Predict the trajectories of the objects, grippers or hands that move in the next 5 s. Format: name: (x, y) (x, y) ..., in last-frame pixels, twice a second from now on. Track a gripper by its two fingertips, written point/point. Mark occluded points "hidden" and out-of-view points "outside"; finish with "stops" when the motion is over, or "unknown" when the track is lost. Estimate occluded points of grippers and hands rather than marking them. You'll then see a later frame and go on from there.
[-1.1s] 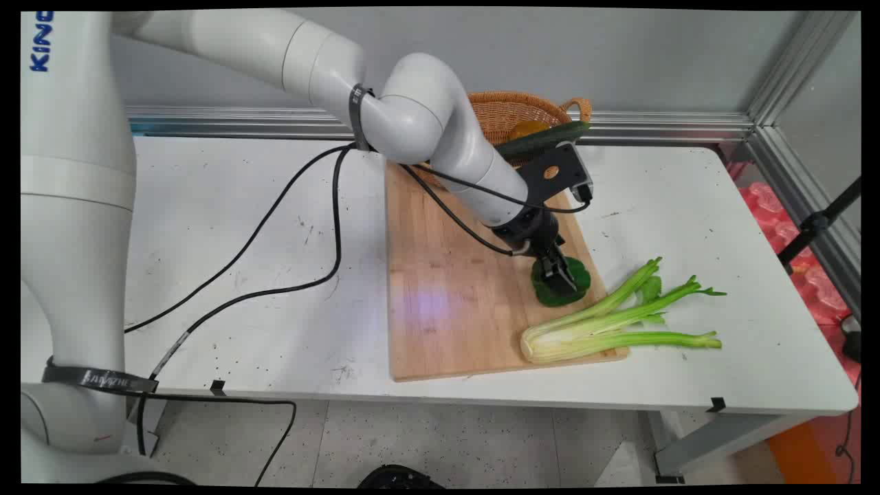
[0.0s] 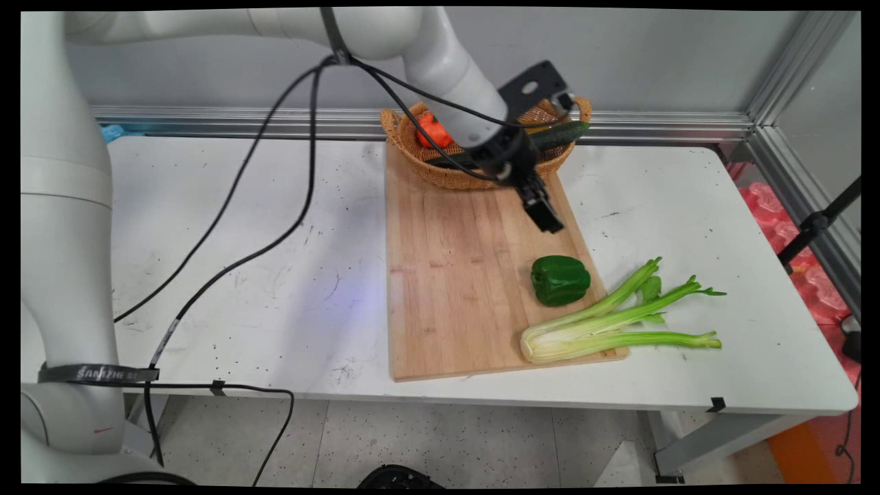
long dark green cucumber: (512, 147) (512, 147) (512, 147) (512, 147) (512, 147) (512, 147) (512, 147) (512, 147) (519, 139) (532, 124) (545, 109)
black robot gripper: (555, 230)/(545, 208) (510, 218)/(501, 197) (464, 206)/(457, 187) (458, 175)/(452, 158) (475, 143)/(469, 129) (492, 137)/(485, 124) (500, 148)/(493, 135) (504, 157)/(497, 142) (513, 152)/(506, 136) (526, 135)/(519, 120) (540, 119)/(531, 105)

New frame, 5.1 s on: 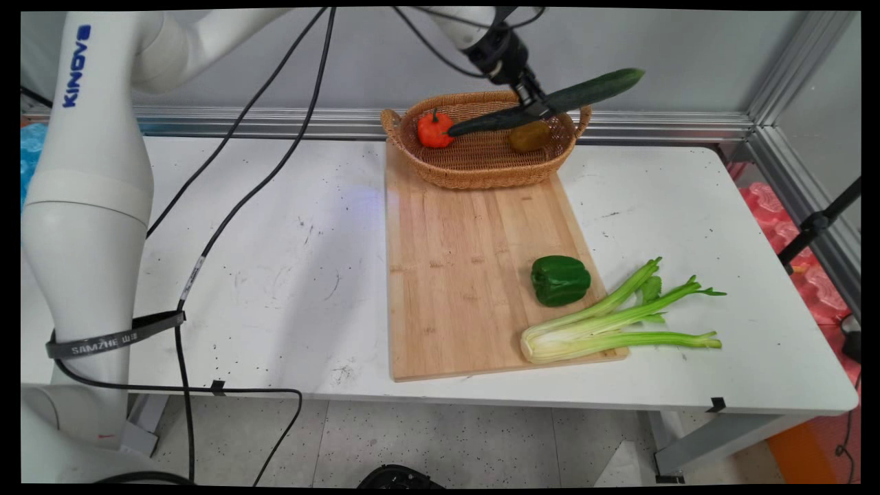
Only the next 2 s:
long dark green cucumber: (549, 104) (577, 108) (572, 139) (545, 179) (516, 210)
black robot gripper: (543, 114)/(535, 100) (576, 118)/(567, 103) (576, 150)/(567, 132) (548, 189)/(540, 171) (517, 220)/(510, 202)

